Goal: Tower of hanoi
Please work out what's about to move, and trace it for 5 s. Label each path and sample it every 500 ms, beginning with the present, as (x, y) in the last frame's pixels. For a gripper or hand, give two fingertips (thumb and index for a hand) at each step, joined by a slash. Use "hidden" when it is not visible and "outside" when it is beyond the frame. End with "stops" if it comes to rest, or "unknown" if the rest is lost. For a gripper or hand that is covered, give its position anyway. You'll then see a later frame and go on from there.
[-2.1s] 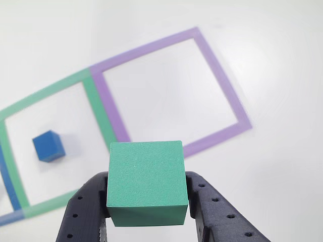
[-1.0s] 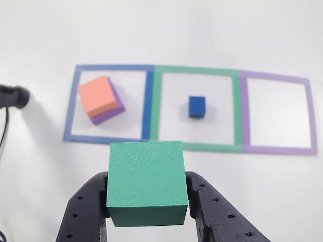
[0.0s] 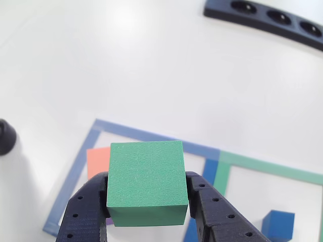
green block: (147, 184) (147, 184) (147, 184) (147, 184) (147, 186) (148, 208) (141, 222) (119, 183) (97, 145) (50, 123) (1, 124)
blue cube: (278, 227) (310, 240) hidden hidden hidden hidden hidden hidden hidden (164, 127) (126, 140)
orange block: (116, 178) (137, 192) (142, 198) (146, 205) (148, 211) (147, 226) (140, 226) (121, 189) (101, 151) (57, 130) (8, 133)
purple block: (123, 188) (143, 202) (146, 210) (150, 217) (151, 224) (151, 234) (143, 227) (124, 189) (105, 152) (63, 133) (10, 153)
black robot gripper: (106, 173)/(187, 172) (106, 173)/(187, 172) (106, 173)/(187, 172) (106, 173)/(187, 172) (101, 173)/(186, 172) (94, 173)/(185, 172) (103, 174)/(184, 172) (125, 174)/(184, 172) (146, 175)/(184, 172) (131, 174)/(184, 172) (78, 174)/(184, 172)

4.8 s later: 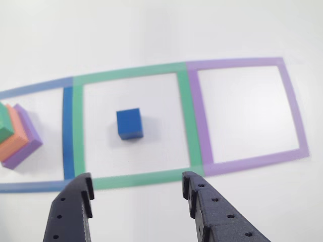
green block: (1, 124) hidden hidden hidden hidden hidden hidden hidden (149, 110) (139, 107) (138, 134)
blue cube: (130, 124) (120, 163) (122, 170) (133, 178) (155, 186) (158, 186) stops
orange block: (8, 133) hidden hidden hidden hidden hidden hidden hidden (150, 119) (140, 118) (139, 148)
purple block: (16, 137) (1, 176) hidden hidden hidden hidden (14, 180) (72, 157) (129, 135) (143, 124) (142, 155)
black robot gripper: (89, 173)/(184, 172) (61, 176)/(184, 172) (61, 176)/(184, 172) (65, 175)/(184, 172) (86, 174)/(185, 172) (130, 173)/(186, 172) stops

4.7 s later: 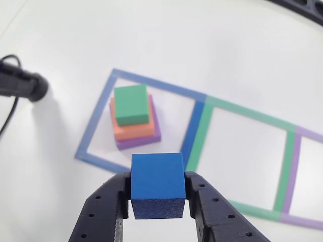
green block: (132, 105) (143, 160) (151, 196) (151, 196) (155, 207) (158, 218) (158, 233) (151, 208) (136, 149) (121, 136) (99, 165)
blue cube: (158, 186) (158, 186) (158, 186) (158, 186) (158, 186) (158, 197) (158, 222) (150, 201) (134, 140) (116, 129) (88, 163)
orange block: (133, 117) (144, 175) (153, 214) (154, 214) (156, 225) (158, 232) (157, 238) (150, 212) (136, 158) (123, 144) (110, 168)
purple block: (136, 123) (147, 183) (155, 224) (157, 224) (159, 234) (161, 237) hidden hidden (140, 161) (128, 147) (118, 165)
black robot gripper: (130, 173)/(186, 172) (130, 173)/(186, 172) (130, 173)/(186, 172) (130, 173)/(186, 172) (130, 173)/(186, 172) (120, 173)/(185, 172) (100, 173)/(185, 172) (116, 174)/(184, 172) (160, 175)/(184, 172) stops

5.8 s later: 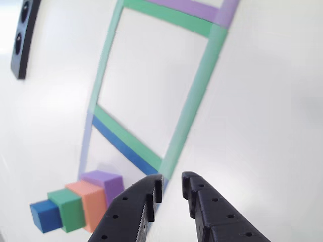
green block: (67, 210) (64, 220) (62, 231) (59, 241) (59, 241) (59, 241) (59, 241) (59, 241) hidden hidden (59, 241)
orange block: (88, 206) (85, 216) (81, 227) (77, 238) stops
purple block: (103, 194) (99, 206) (95, 218) (91, 229) stops
human hand: outside outside outside outside outside outside outside outside outside (90, 237)/(76, 222) (65, 240)/(67, 232)

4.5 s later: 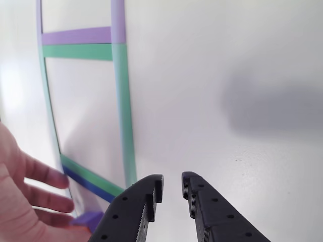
green block: hidden (59, 241) hidden (2, 189) hidden hidden hidden hidden hidden hidden hidden
orange block: (77, 238) (77, 238) hidden (18, 181) hidden (18, 0) stops
purple block: (91, 229) (91, 229) (92, 228) (59, 193) hidden (48, 1) stops
human hand: (90, 237)/(76, 222) (65, 240)/(67, 232) (85, 232)/(74, 223) (68, 188)/(44, 175) outside outside outside outside outside outside outside

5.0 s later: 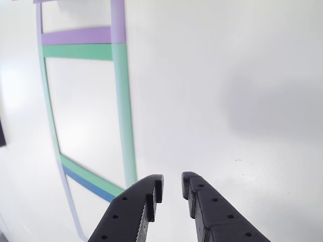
green block: hidden hidden hidden hidden hidden (203, 61) (176, 66) (129, 109) (126, 180) (122, 202) (118, 217)
blue cube: hidden hidden hidden hidden hidden (199, 48) (174, 53) (126, 92) (121, 159) (116, 179) (111, 194)
orange block: (18, 0) (18, 0) (19, 0) (20, 1) hidden (207, 70) (178, 74) (132, 122) (129, 195) (126, 218) (122, 233)
purple block: (48, 1) (48, 1) (49, 1) (90, 1) (171, 25) (208, 75) (178, 79) (132, 130) (131, 205) (127, 228) (124, 240)
black robot gripper: (161, 175)/(184, 172) (161, 175)/(184, 172) (161, 175)/(184, 172) (161, 175)/(184, 172) (161, 175)/(184, 172) (161, 175)/(184, 172) (143, 174)/(184, 172) (84, 174)/(184, 172) (58, 177)/(184, 172) (40, 180)/(184, 172) (40, 180)/(184, 172)

